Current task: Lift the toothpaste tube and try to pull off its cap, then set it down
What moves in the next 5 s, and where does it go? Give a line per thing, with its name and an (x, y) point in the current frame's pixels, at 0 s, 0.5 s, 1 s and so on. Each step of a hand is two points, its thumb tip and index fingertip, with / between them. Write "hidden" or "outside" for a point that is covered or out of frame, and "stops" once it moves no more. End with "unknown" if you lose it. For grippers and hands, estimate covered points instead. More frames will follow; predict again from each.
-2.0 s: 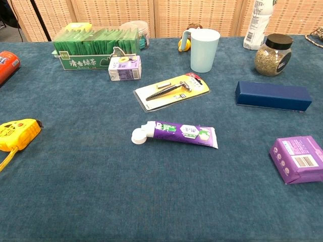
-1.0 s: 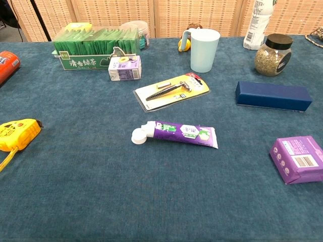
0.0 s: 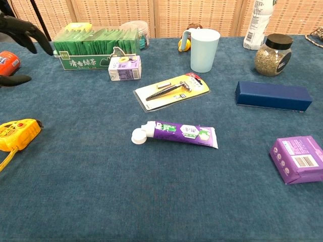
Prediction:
purple toothpaste tube: (176, 134) (176, 134) (176, 134) (176, 134) (175, 134) (171, 135) (144, 118) (77, 92) (66, 96) (109, 114) (109, 114)
left robot hand: (30, 79)/(52, 54) (94, 101)/(112, 80) (132, 119)/(145, 102) (148, 133)/(158, 115) (155, 139)/(164, 122) (156, 141)/(161, 124) (126, 117)/(134, 103) (68, 92)/(80, 79) (62, 100)/(77, 87) (98, 93)/(125, 54) (94, 99)/(114, 79)

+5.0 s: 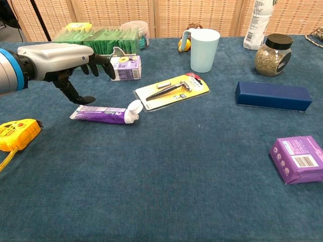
purple toothpaste tube: (109, 114) (109, 114) (109, 114) (109, 115) (107, 117) (102, 116) (93, 106) (86, 76) (94, 51) (113, 37) (131, 39)
left robot hand: (94, 99)/(114, 79) (106, 113)/(122, 97) (110, 118)/(123, 104) (111, 122)/(122, 109) (110, 125)/(118, 112) (108, 123)/(114, 110) (102, 111)/(107, 100) (96, 82)/(102, 69) (105, 57)/(111, 43) (123, 43)/(131, 29) (141, 43)/(150, 30)
right robot hand: outside outside outside outside outside outside outside outside outside (309, 77)/(286, 15) (293, 79)/(269, 14)

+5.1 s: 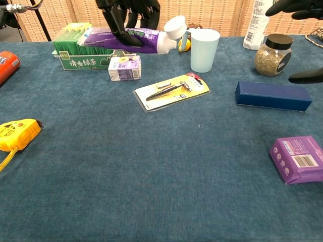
purple toothpaste tube: (134, 39) (152, 43) (161, 45) (167, 49) (170, 52) (171, 48) (169, 45) (167, 44) (164, 42) (163, 40) (161, 39)
left robot hand: (143, 44)/(152, 31) (161, 49)/(170, 35) (169, 51)/(177, 38) (174, 55)/(183, 42) (178, 59)/(186, 45) (179, 55)/(187, 42) (177, 54)/(184, 41) (175, 53)/(181, 39) (176, 50)/(182, 36) (178, 48)/(184, 33) (175, 45)/(180, 31)
right robot hand: (290, 79)/(266, 14) (267, 80)/(244, 21) (256, 82)/(237, 35) (244, 84)/(222, 30) (233, 89)/(210, 36) (236, 95)/(213, 45) (240, 95)/(217, 46) (240, 97)/(217, 49) (235, 99)/(214, 52) (228, 97)/(210, 55) (246, 85)/(228, 27)

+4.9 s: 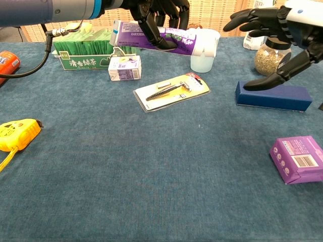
purple toothpaste tube: (163, 39) (150, 37) (154, 33) (171, 31) (194, 31) (202, 32) (198, 32) (196, 33) (196, 35) stops
left robot hand: (177, 46)/(182, 31) (165, 43)/(169, 28) (169, 39)/(174, 24) (186, 37)/(191, 21) (208, 37)/(213, 21) (215, 38)/(220, 21) (212, 38)/(216, 21) (210, 38)/(214, 22) (211, 39)/(215, 23) stops
right robot hand: (244, 87)/(224, 30) (258, 69)/(251, 7) (285, 20)/(266, 2) (298, 0)/(273, 0) (303, 0)/(269, 0) (303, 3)/(264, 0) (287, 9)/(253, 0) (273, 11)/(240, 0) (266, 10)/(234, 0) (264, 11)/(232, 0) (264, 11)/(232, 0)

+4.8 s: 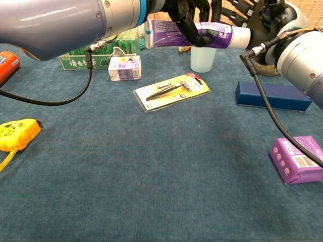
purple toothpaste tube: (196, 35) (194, 37) (196, 34) (198, 31) (199, 35) (198, 34) (189, 34) (166, 42) (149, 75) (148, 113) (153, 120)
left robot hand: (212, 40)/(215, 23) (209, 42)/(212, 25) (211, 39)/(215, 23) (215, 37)/(218, 20) (215, 40)/(218, 23) (214, 39)/(218, 22) (205, 39)/(209, 22) (183, 47)/(187, 31) (165, 80)/(170, 66) (155, 104)/(166, 92) (130, 81)/(145, 67)
right robot hand: (264, 11)/(232, 0) (264, 12)/(231, 0) (264, 9)/(232, 0) (269, 10)/(234, 0) (269, 10)/(234, 0) (269, 10)/(234, 0) (272, 12)/(234, 0) (294, 11)/(251, 0) (318, 4)/(279, 0) (322, 5)/(297, 0) (322, 18)/(307, 0)

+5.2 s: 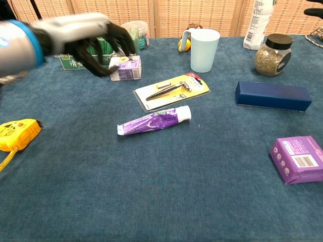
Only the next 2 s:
right robot hand: (322, 25)/(310, 0) (312, 34)/(322, 0) outside outside outside

